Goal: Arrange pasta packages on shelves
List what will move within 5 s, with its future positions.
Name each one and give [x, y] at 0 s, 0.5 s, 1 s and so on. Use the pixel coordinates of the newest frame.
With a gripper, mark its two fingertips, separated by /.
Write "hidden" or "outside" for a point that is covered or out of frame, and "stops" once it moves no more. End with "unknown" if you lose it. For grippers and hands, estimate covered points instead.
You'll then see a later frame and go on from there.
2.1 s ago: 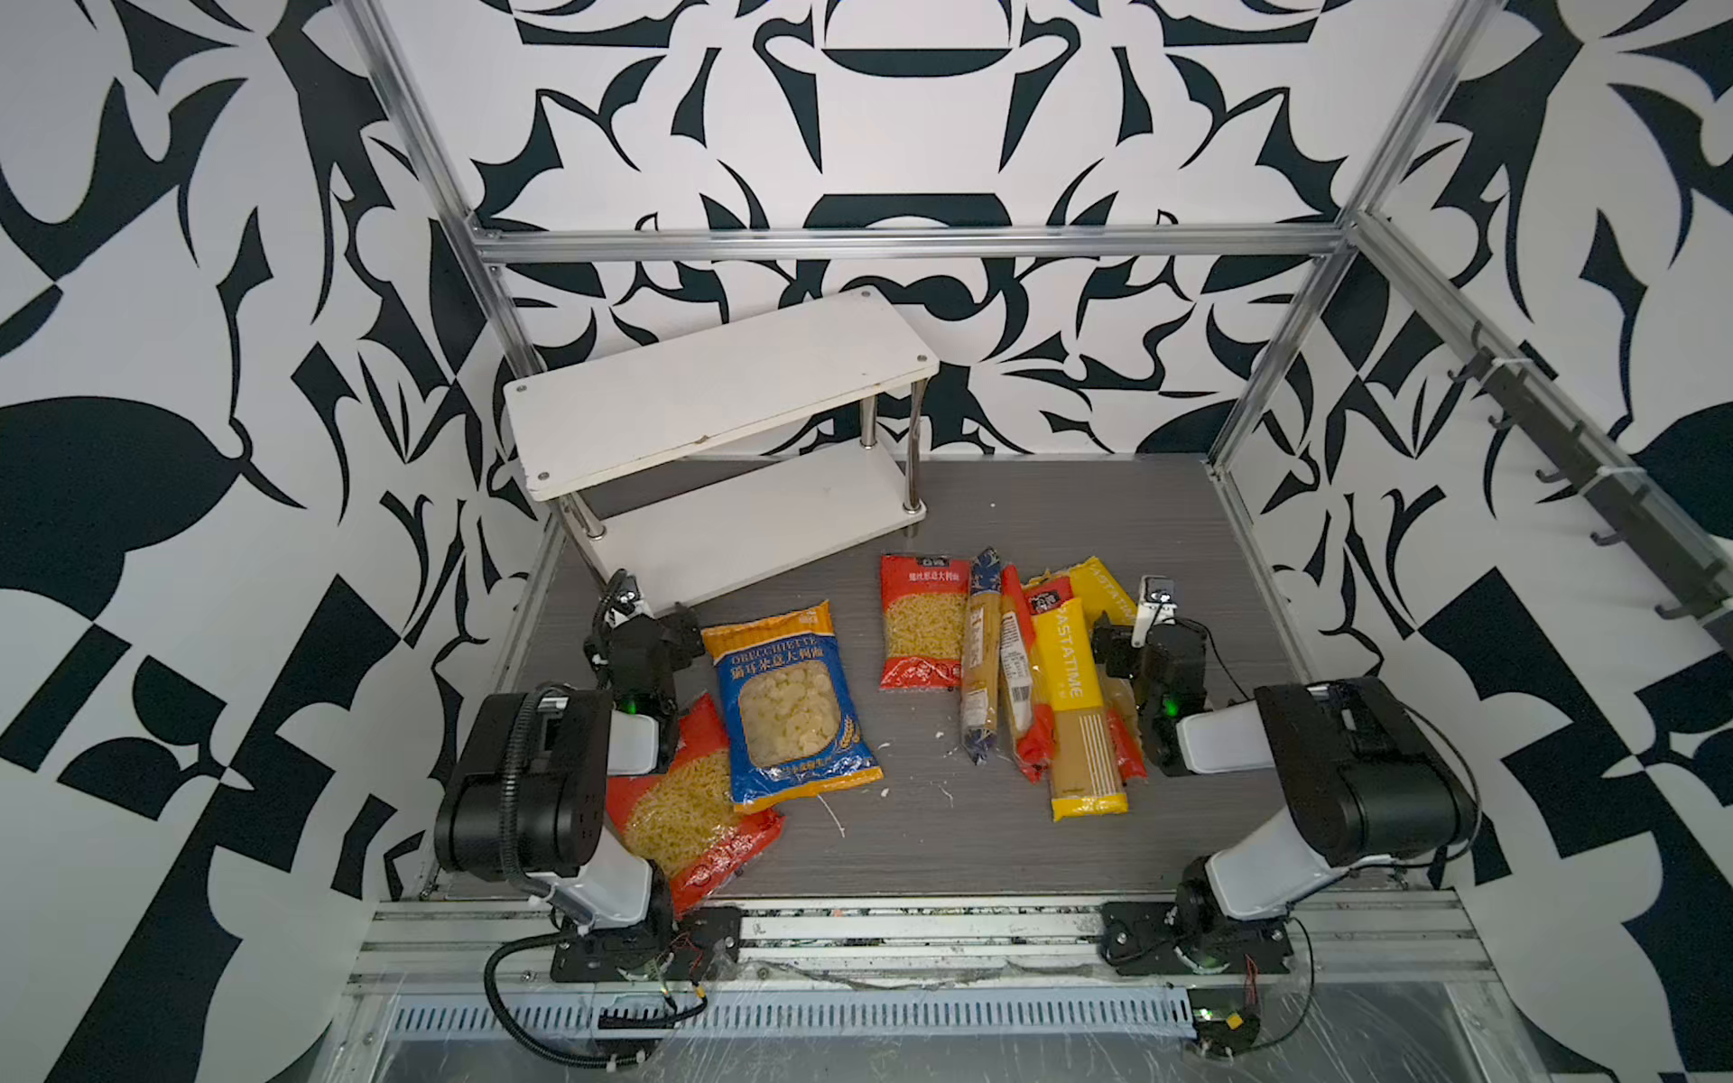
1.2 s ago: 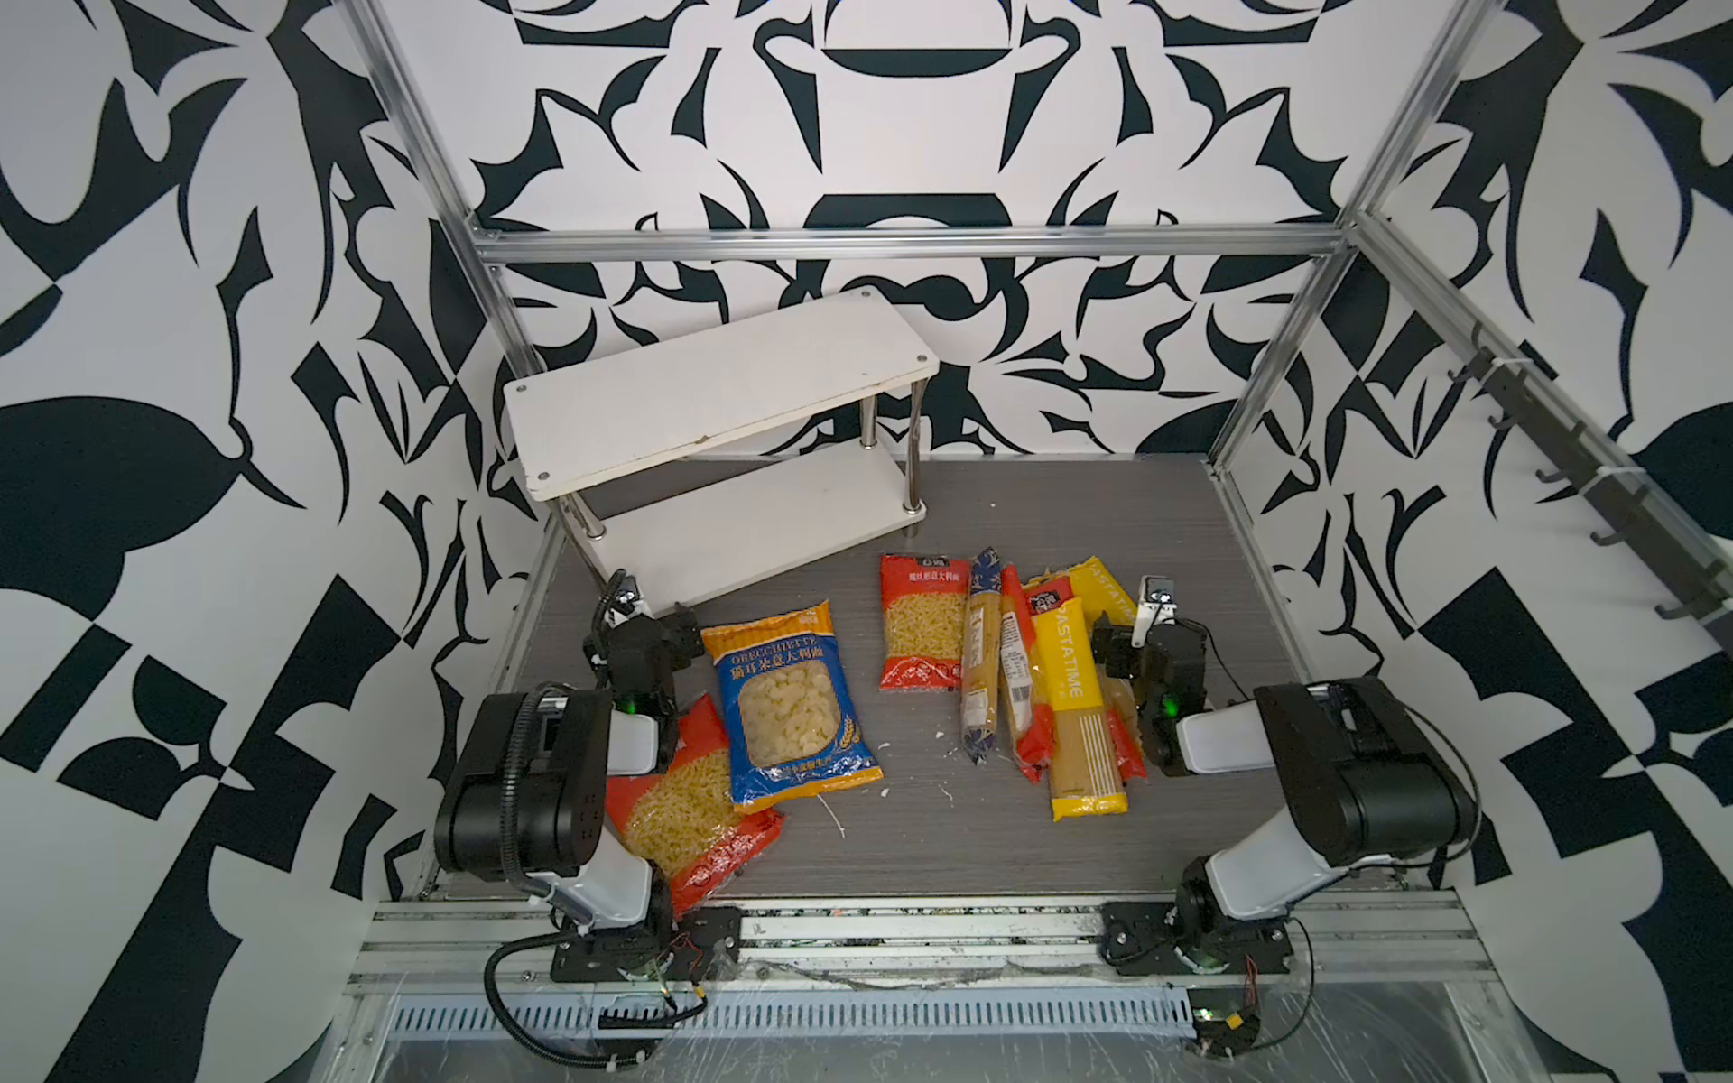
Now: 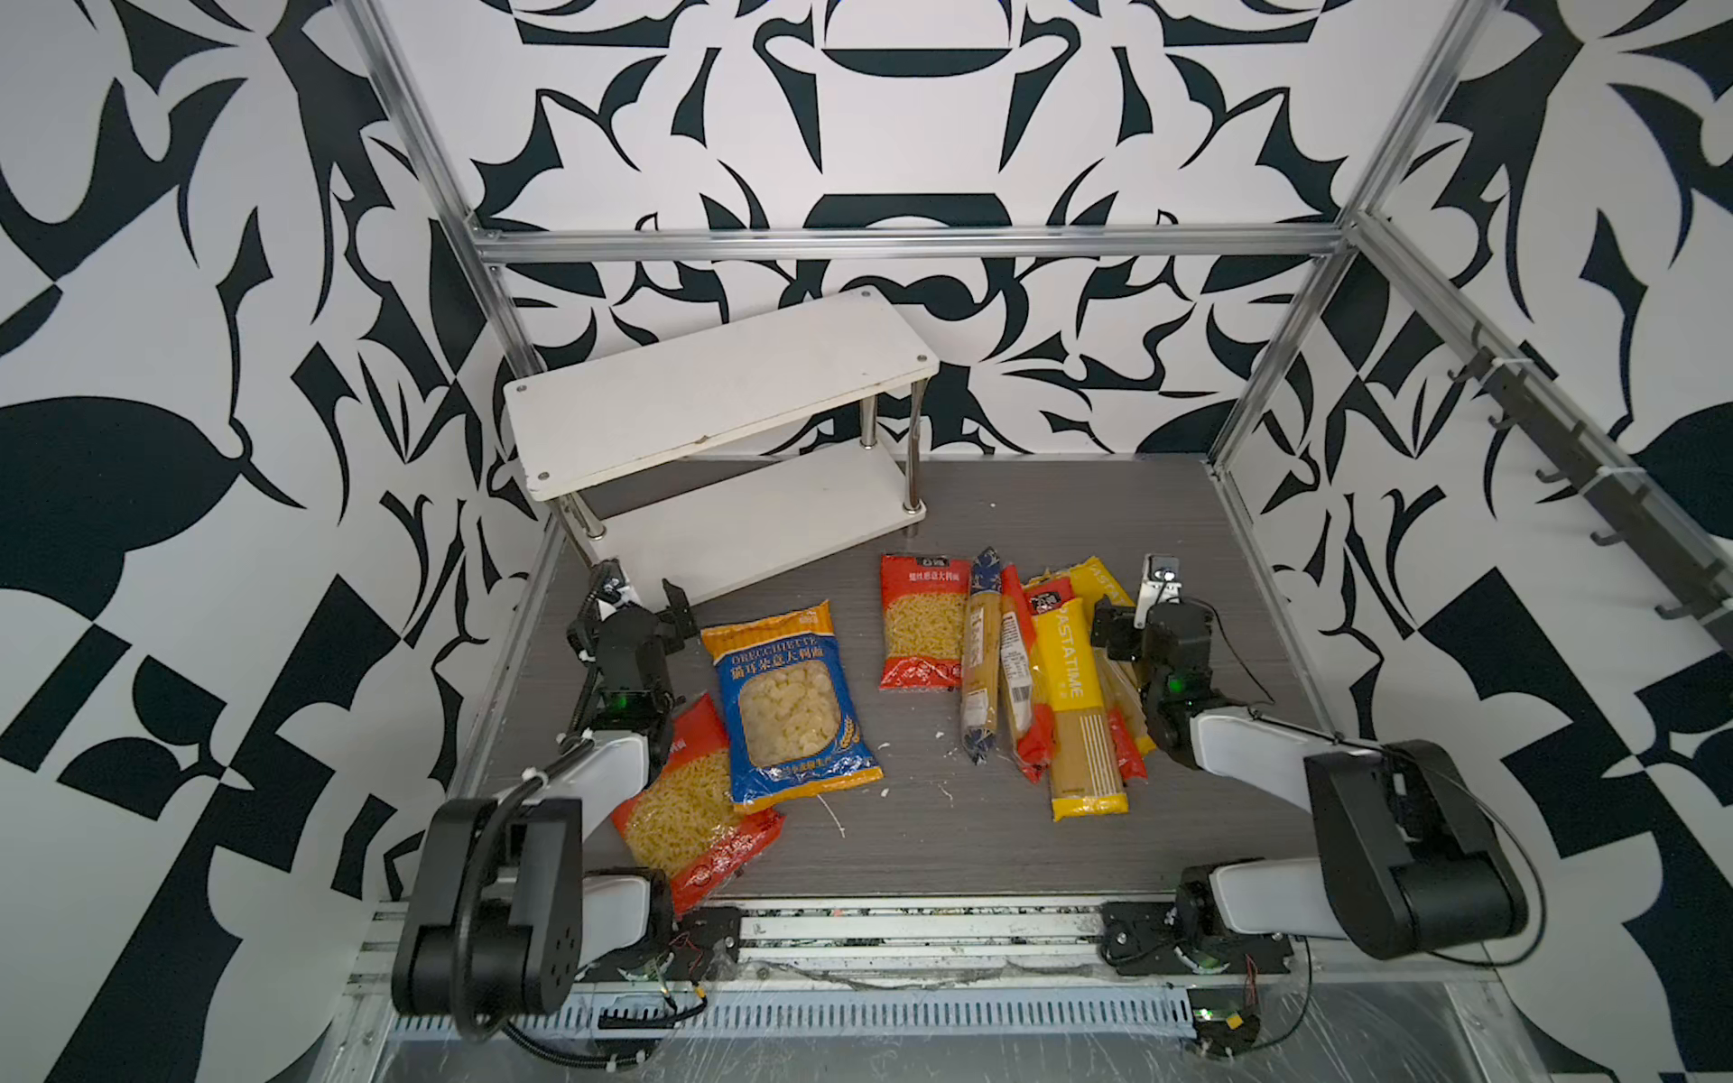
blue-ended spaghetti pack: [980, 658] [980, 658] [980, 658] [982, 658] [983, 658] [953, 663] [953, 663] [950, 662] stops
left gripper: [588, 593]/[669, 579] [558, 572]/[645, 563] [661, 586]/[728, 589] [794, 615]/[834, 626] [811, 620]/[849, 634] [795, 623]/[832, 637] [826, 632]/[858, 650] [905, 650]/[918, 671] [914, 650]/[924, 669] [904, 645]/[915, 666] [873, 620]/[884, 640]
right gripper: [1102, 598]/[1175, 593] [1083, 595]/[1140, 582] [1028, 648]/[1061, 624] [973, 652]/[995, 625] [944, 604]/[971, 577] [862, 638]/[885, 611] [952, 643]/[967, 617] [964, 663]/[977, 641] [949, 673]/[961, 657] [945, 698]/[955, 684] [939, 699]/[946, 689]

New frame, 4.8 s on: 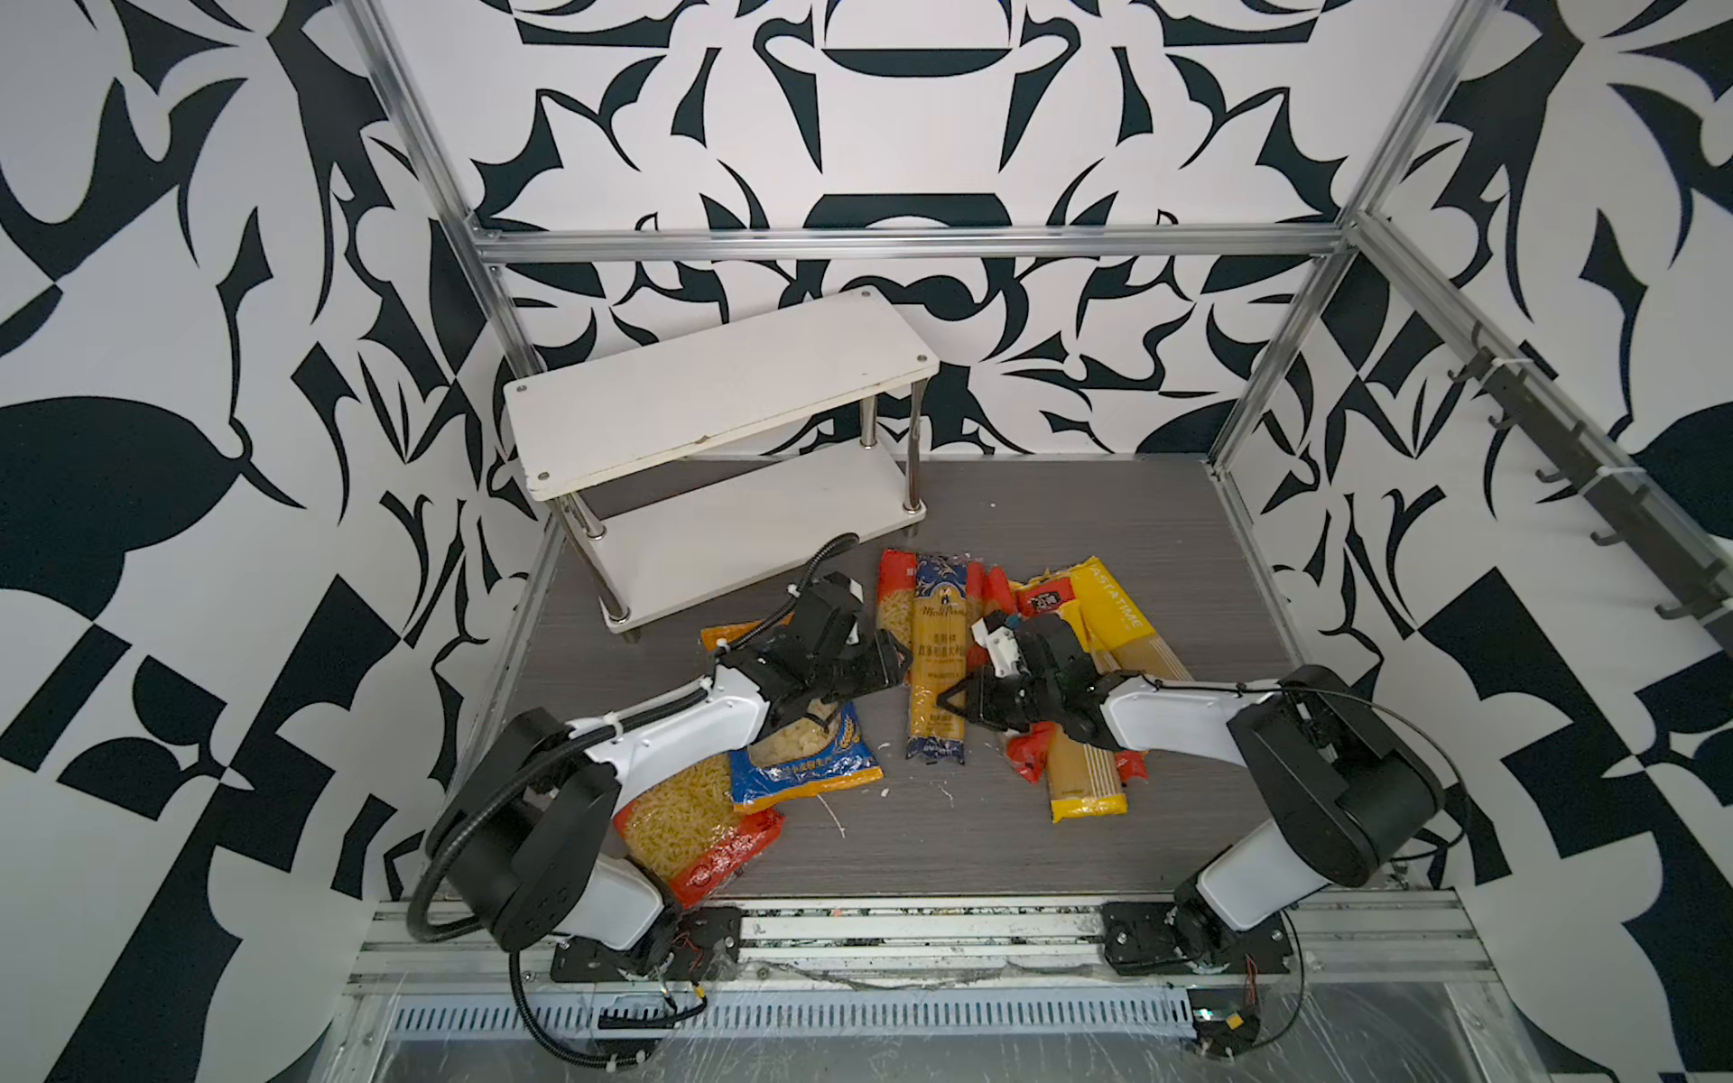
blue-ended spaghetti pack: [940, 658] [942, 655] [928, 646] [879, 640] [863, 616] [832, 559] [782, 502] [722, 468] [664, 437] [637, 420] [640, 420]
left gripper: [896, 639]/[907, 661] [837, 590]/[850, 609] [856, 590]/[867, 604] [875, 586]/[883, 597] [866, 566]/[871, 575] [838, 510]/[844, 519] [782, 447]/[787, 456] [722, 443]/[729, 453] [668, 447]/[675, 459] [644, 456]/[651, 470] [655, 472]/[660, 485]
right gripper: [937, 701]/[945, 690] [942, 696]/[948, 688] [930, 691]/[936, 683] [889, 686]/[892, 678] [880, 669]/[883, 660] [864, 636]/[868, 628] [829, 580]/[834, 572] [760, 527]/[765, 518] [690, 478]/[695, 470] [667, 459]/[672, 447] [708, 492]/[714, 476]

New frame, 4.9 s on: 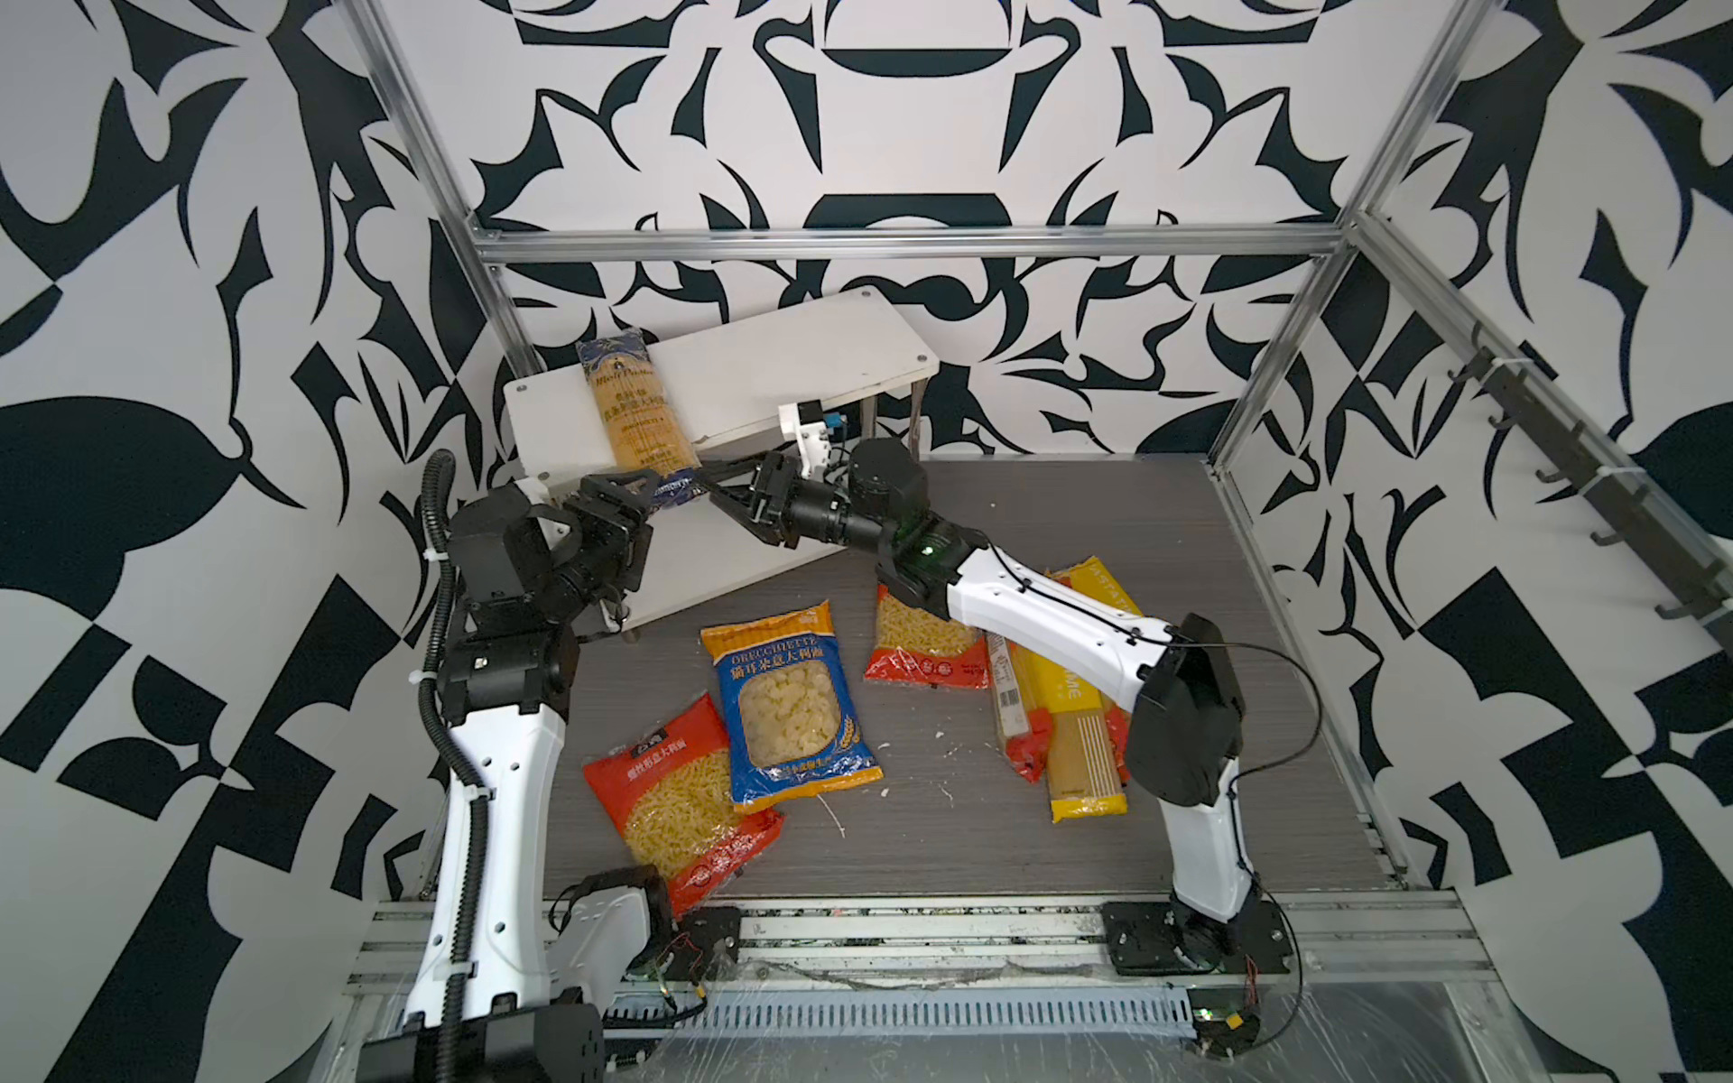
blue-ended spaghetti pack: [639, 420] [642, 420] [558, 424] [542, 423] [547, 424] stops
red spaghetti pack: [1010, 671] [1010, 671] [1010, 671] [1010, 671] [1010, 671] [1010, 671] [1010, 671] [1010, 671] [1010, 671] [994, 671] [971, 670]
left gripper: [653, 474]/[658, 487] [663, 466]/[669, 477] [586, 466]/[592, 477] [566, 466]/[571, 477] [567, 469]/[572, 480] [564, 462]/[571, 478] [547, 477]/[559, 500] [588, 514]/[604, 533] [825, 612]/[834, 641] [900, 647]/[906, 678] [892, 652]/[899, 680]
right gripper: [690, 485]/[696, 468] [780, 523]/[785, 509] [802, 547]/[810, 535] [812, 555]/[820, 544] [811, 555]/[819, 544] [810, 555]/[818, 544] [813, 568]/[821, 555] [820, 588]/[829, 574] [957, 614]/[971, 590] [992, 628]/[1008, 601] [978, 635]/[993, 609]

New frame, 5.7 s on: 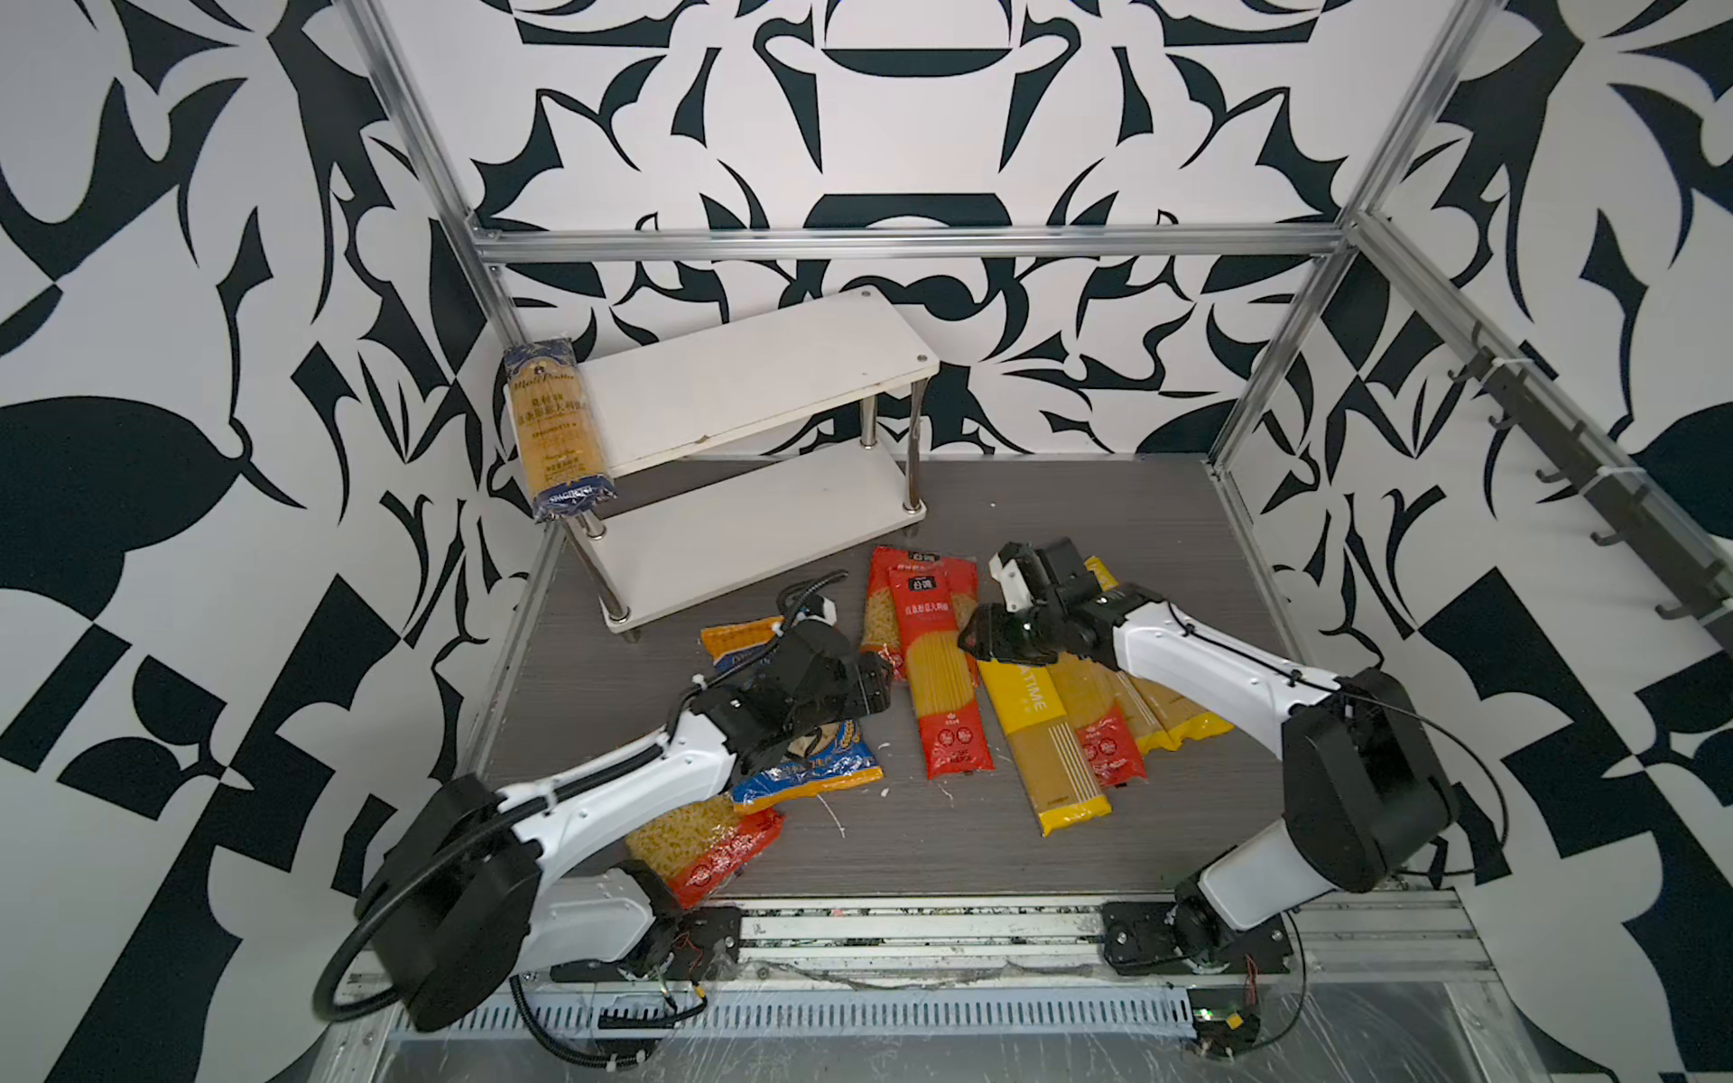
red spaghetti pack: [940, 669] [933, 670] [928, 671] [934, 665] [930, 648] [911, 639] [892, 630] [888, 599] [871, 554] [829, 517] [758, 444]
left gripper: [883, 658]/[891, 682] [901, 666]/[909, 689] [900, 660]/[908, 681] [865, 611]/[876, 629] [845, 590]/[856, 605] [862, 588]/[871, 600] [879, 585]/[885, 594] [882, 557]/[887, 565] [859, 511]/[864, 519] [805, 469]/[811, 477] [756, 435]/[764, 446]
right gripper: [959, 644]/[972, 620] [936, 677]/[949, 654] [919, 699]/[931, 682] [924, 695]/[929, 685] [923, 678]/[925, 670] [906, 670]/[908, 662] [889, 662]/[892, 654] [885, 649]/[888, 641] [873, 631]/[876, 623] [842, 598]/[847, 590] [781, 528]/[784, 519]

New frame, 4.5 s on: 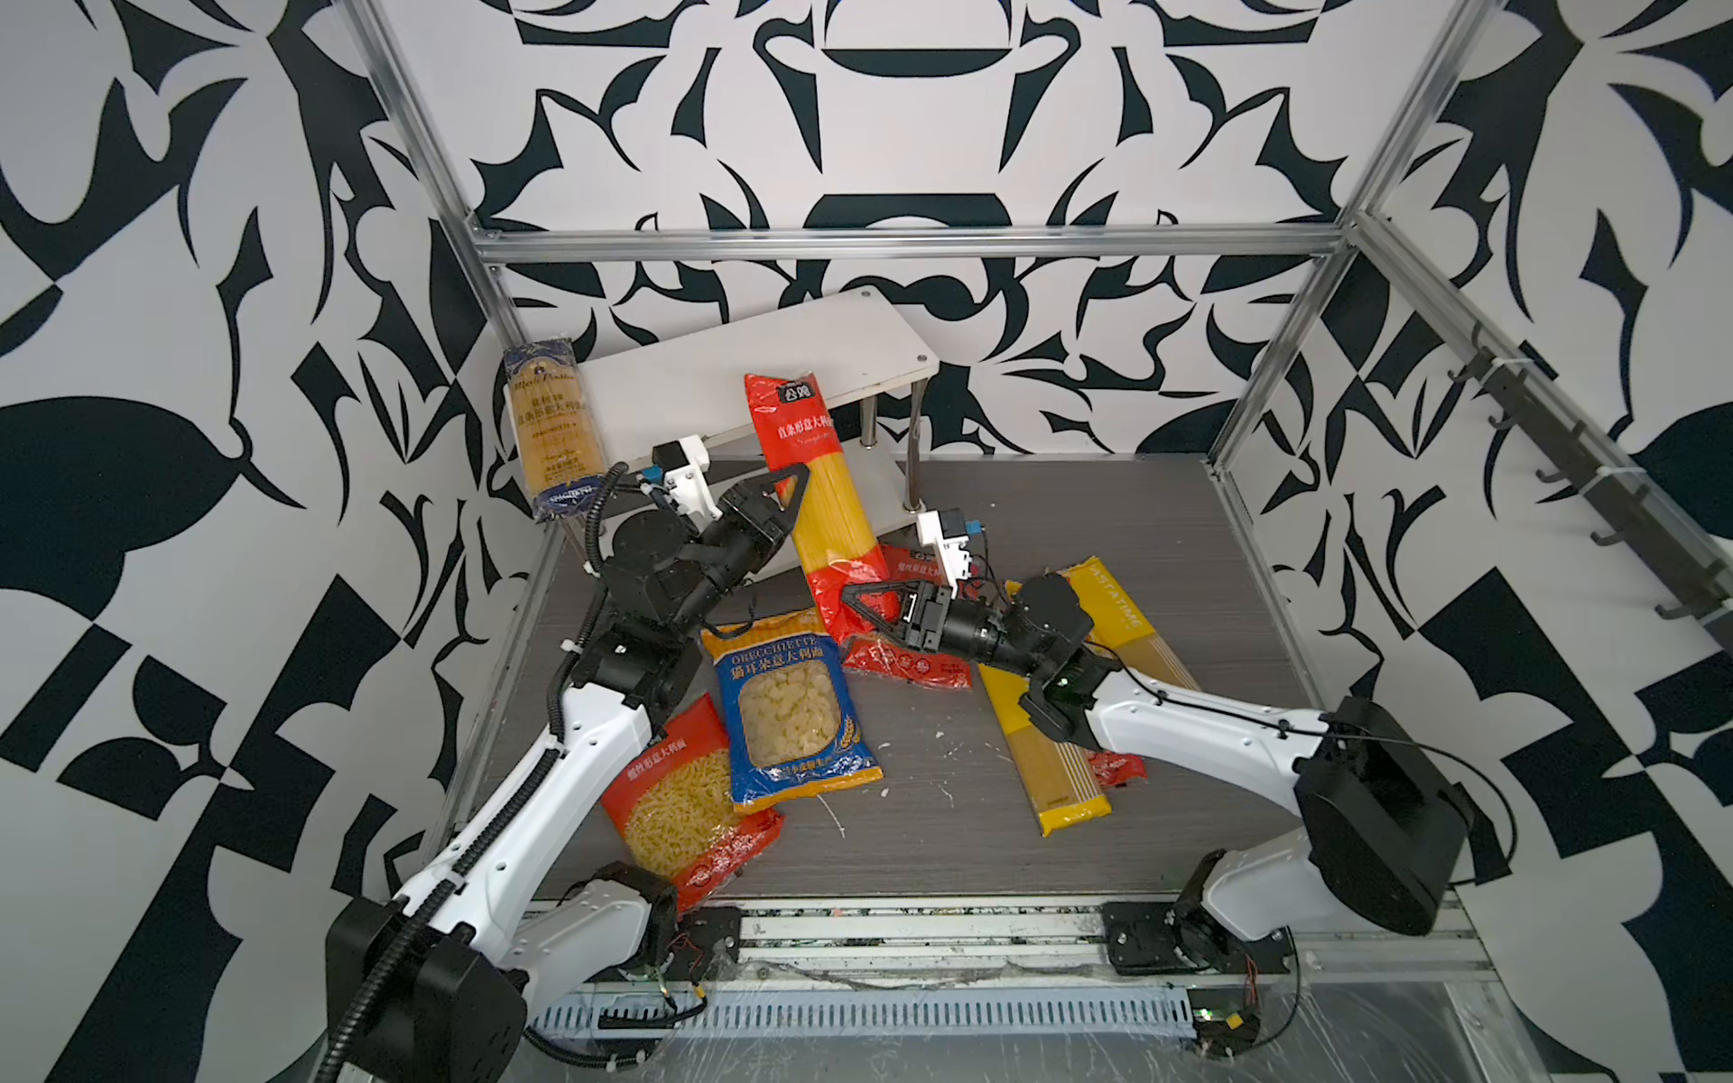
red spaghetti pack: [826, 514] [753, 439] [718, 409] [647, 417] stops
left gripper: [802, 466]/[807, 474] [753, 433]/[761, 444] [750, 569]/[764, 582] [750, 628]/[764, 644] [758, 628]/[772, 644] [764, 625]/[777, 642] [774, 624]/[788, 642] [821, 634]/[831, 656] [903, 654]/[908, 681] [964, 661]/[967, 690] [960, 648]/[964, 676]
right gripper: [839, 596]/[845, 588] [777, 523]/[780, 514] [737, 466]/[739, 458] [655, 463]/[658, 455] [674, 466]/[680, 452] [663, 463]/[669, 455] [666, 463]/[671, 452] [772, 513]/[781, 499] [968, 605]/[981, 587] [1080, 680]/[1094, 653] [1063, 689]/[1072, 672]

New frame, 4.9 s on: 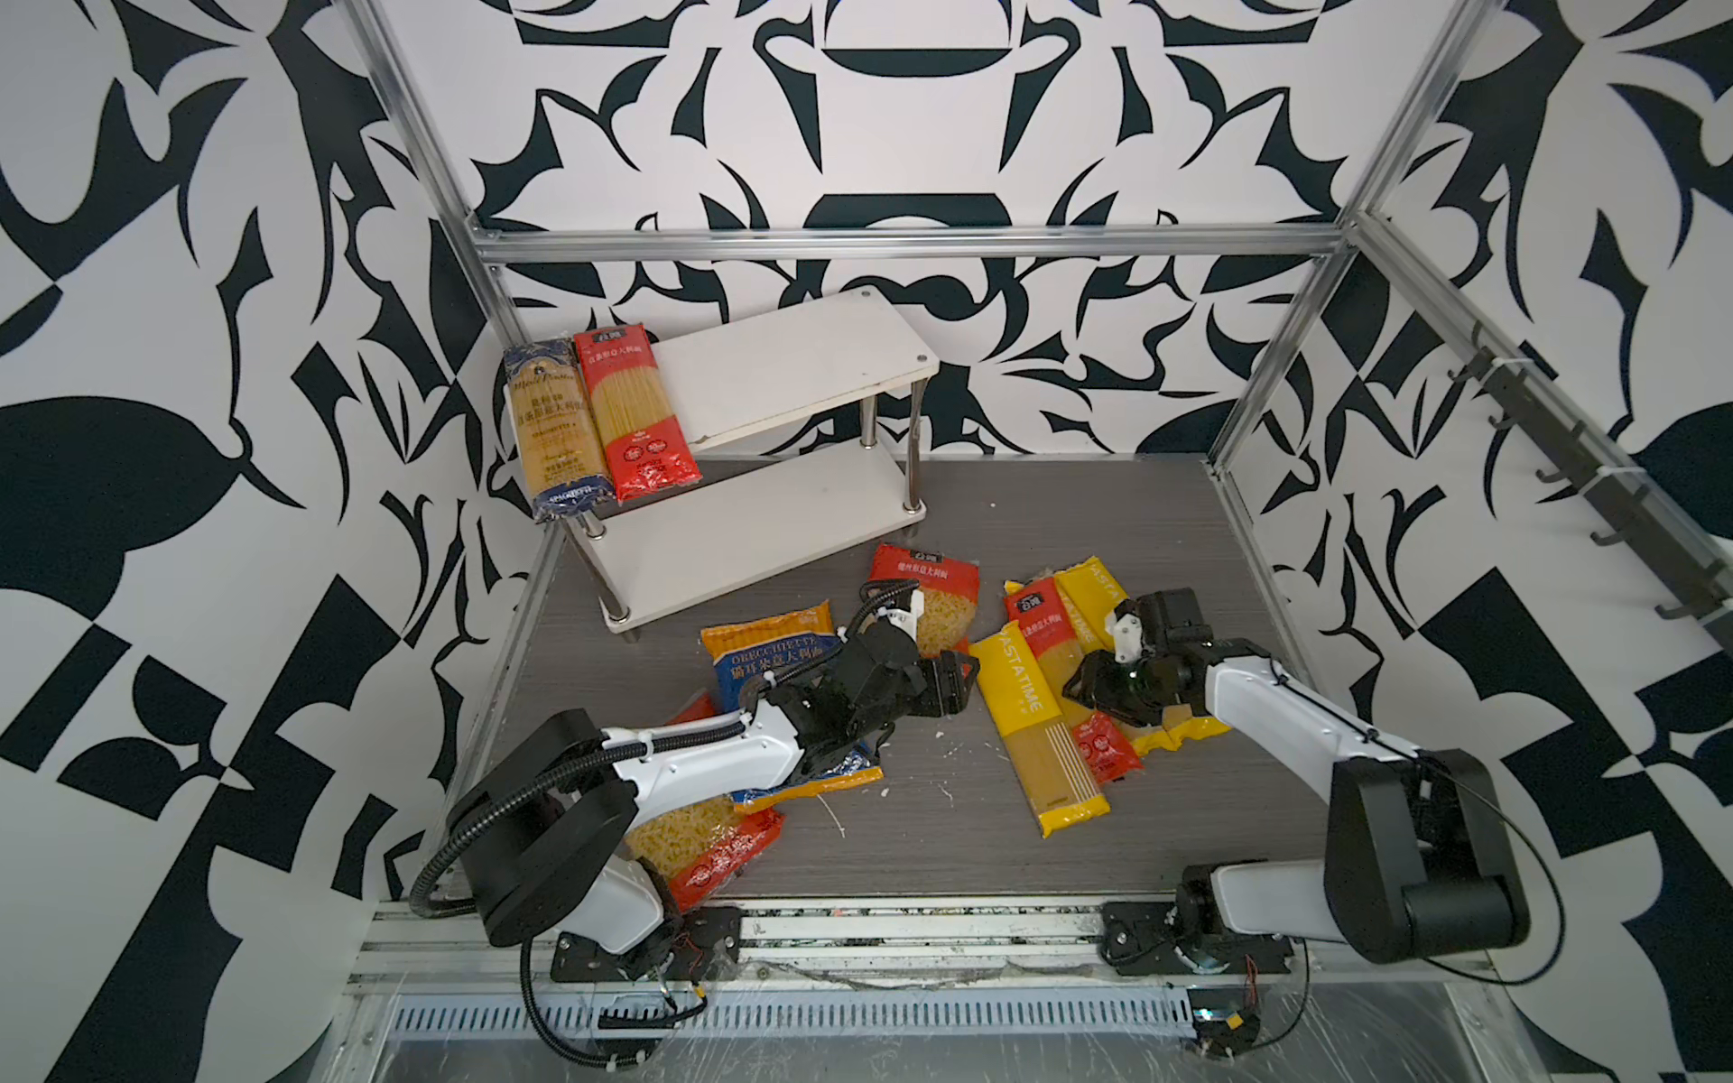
red spaghetti pack: [1072, 677] [1053, 680] [1037, 631] [931, 634] [925, 614] [926, 597] [922, 538] [858, 484] [825, 424] [753, 393] [699, 393]
left gripper: [967, 655]/[969, 685] [934, 617]/[942, 639] [907, 601]/[918, 617] [915, 579]/[921, 590] [907, 571]/[912, 580] [918, 551]/[923, 559] [911, 495]/[916, 503] [843, 449]/[851, 459] [826, 513]/[838, 525] [834, 620]/[848, 636] [823, 639]/[837, 658]
right gripper: [1064, 690]/[1075, 671] [1056, 685]/[1061, 674] [1037, 642]/[1043, 634] [934, 644]/[940, 636] [930, 629]/[933, 621] [936, 627]/[941, 618] [920, 638]/[923, 629] [876, 576]/[879, 568] [839, 493]/[841, 485] [764, 441]/[766, 433] [707, 441]/[712, 433]

